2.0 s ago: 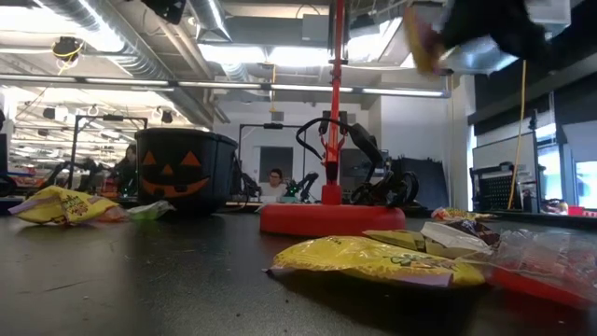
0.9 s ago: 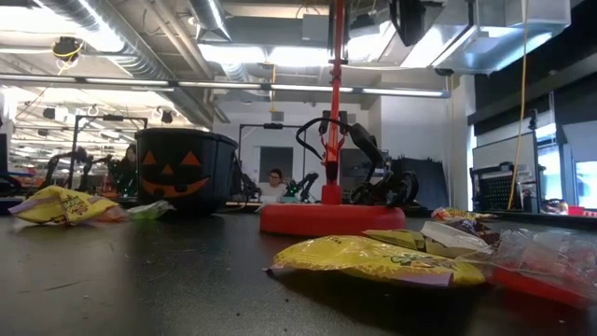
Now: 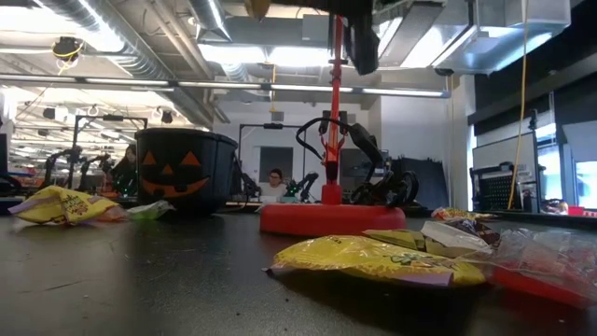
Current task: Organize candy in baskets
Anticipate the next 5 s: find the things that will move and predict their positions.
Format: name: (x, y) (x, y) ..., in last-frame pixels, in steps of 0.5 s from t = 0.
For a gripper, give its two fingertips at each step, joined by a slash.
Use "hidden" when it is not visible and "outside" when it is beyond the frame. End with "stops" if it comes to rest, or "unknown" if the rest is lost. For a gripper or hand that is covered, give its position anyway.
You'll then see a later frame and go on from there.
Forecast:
small yellow and brown candy packet: (257, 4) (255, 5) (252, 5) (238, 6) (140, 13) hidden hidden hidden hidden hidden hidden
left gripper: outside outside outside (241, 2)/(235, 0) (147, 6)/(138, 3) outside outside outside outside outside outside
right gripper: (262, 1)/(266, 0) (259, 2)/(263, 0) (256, 3)/(261, 0) (250, 1)/(257, 0) outside outside outside (271, 6)/(272, 1) (272, 8)/(273, 3) (275, 14)/(276, 9) (280, 23)/(280, 17)

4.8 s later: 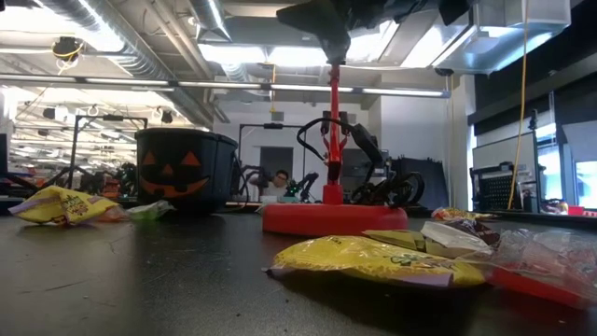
right gripper: (277, 18)/(277, 12) (284, 32)/(284, 25) (285, 35)/(285, 28) (285, 35)/(286, 29) (287, 34)/(287, 27) (288, 35)/(288, 30) (291, 36)/(291, 30) (299, 38)/(298, 32) stops

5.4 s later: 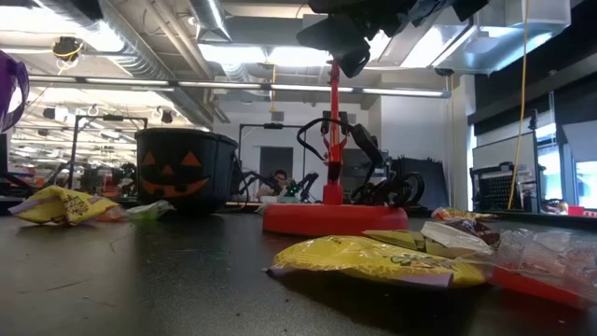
yellow candy bag: (63, 206) (63, 206) (63, 206) (62, 207) (62, 207) (112, 153) hidden hidden hidden hidden hidden
left gripper: (97, 20)/(102, 16) (95, 87)/(101, 83) (93, 154)/(100, 150) (90, 200)/(98, 196) (86, 216)/(94, 211) (136, 155)/(142, 150) outside outside outside (92, 44)/(98, 41) (91, 145)/(97, 142)
right gripper: (298, 41)/(297, 35) (307, 47)/(306, 41) (317, 53)/(316, 47) (323, 56)/(322, 50) stops

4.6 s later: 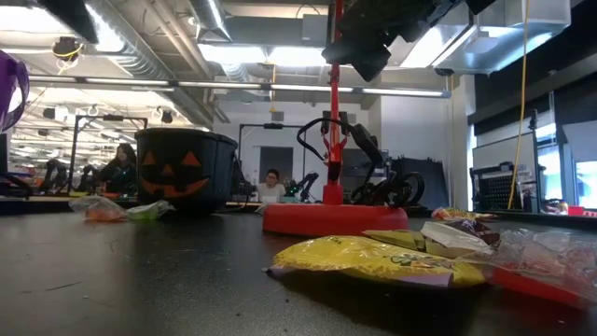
orange candy in clear wrapper: (100, 210) (100, 210) (100, 210) (100, 210) (116, 194) (188, 115) (257, 18) (257, 20) (261, 28) (261, 26) (331, 17)
left gripper: (92, 44)/(98, 41) (91, 171)/(97, 167) (102, 200)/(109, 196) (94, 224)/(99, 218) (112, 208)/(116, 203) (185, 123)/(190, 119) (254, 25)/(258, 19) (260, 22)/(262, 17) (267, 32)/(269, 26) (265, 27)/(267, 21) (250, 26)/(253, 19)
right gripper: (323, 56)/(322, 50) (323, 56)/(322, 50) (323, 57)/(322, 51) (324, 57)/(323, 52) (323, 59)/(323, 51) (309, 58)/(312, 33) (290, 41)/(288, 17) (267, 39)/(261, 12) (271, 38)/(260, 9) (271, 27)/(262, 11) (331, 14)/(327, 5)

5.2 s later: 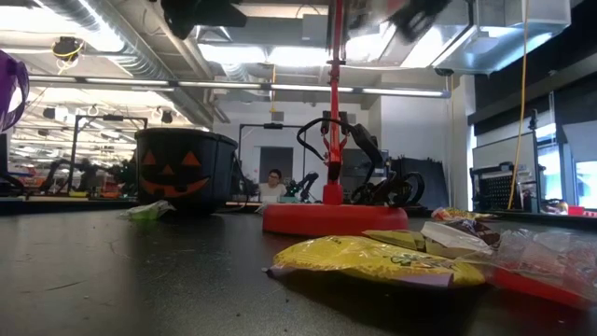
green candy in clear wrapper: (147, 211) (147, 211) (147, 211) (147, 211) (147, 211) (147, 211) (147, 211) (147, 211) (138, 208) (133, 207) (155, 189)
black jack-o'-lantern bucket: (186, 171) (186, 171) (186, 171) (186, 171) (186, 171) (190, 172) (197, 173) stops
left gripper: (244, 25)/(247, 18) (244, 27)/(247, 19) (235, 47)/(239, 40) (220, 79)/(226, 73) (193, 130)/(203, 125) (167, 186)/(186, 179) (171, 198)/(193, 188) (173, 197)/(193, 188) (160, 219)/(171, 215) (162, 220)/(169, 216) (176, 195)/(184, 190)

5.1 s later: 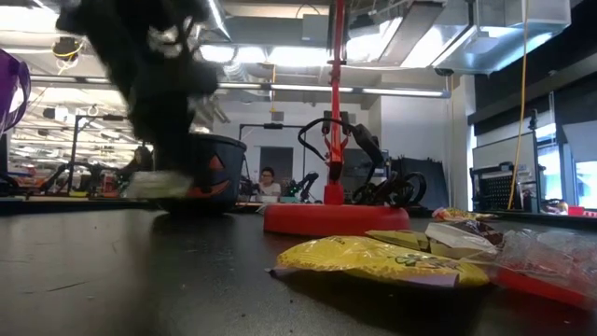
green candy in clear wrapper: (160, 186) (202, 200) (244, 215) (261, 221) (249, 220) (245, 205) (269, 110) (288, 50) (296, 23) (297, 23) (319, 15)
left gripper: (179, 189)/(187, 185) (213, 188)/(222, 184) (248, 186)/(257, 183) (252, 205)/(266, 203) (242, 220)/(254, 217) (236, 208)/(245, 203) (256, 116)/(263, 110) (276, 49)/(282, 43) (287, 16)/(292, 10) (288, 19)/(293, 13) (293, 28)/(298, 20)
right gripper: outside outside outside outside outside outside outside outside (311, 4)/(309, 0) (306, 6)/(305, 1) (326, 2)/(325, 0)

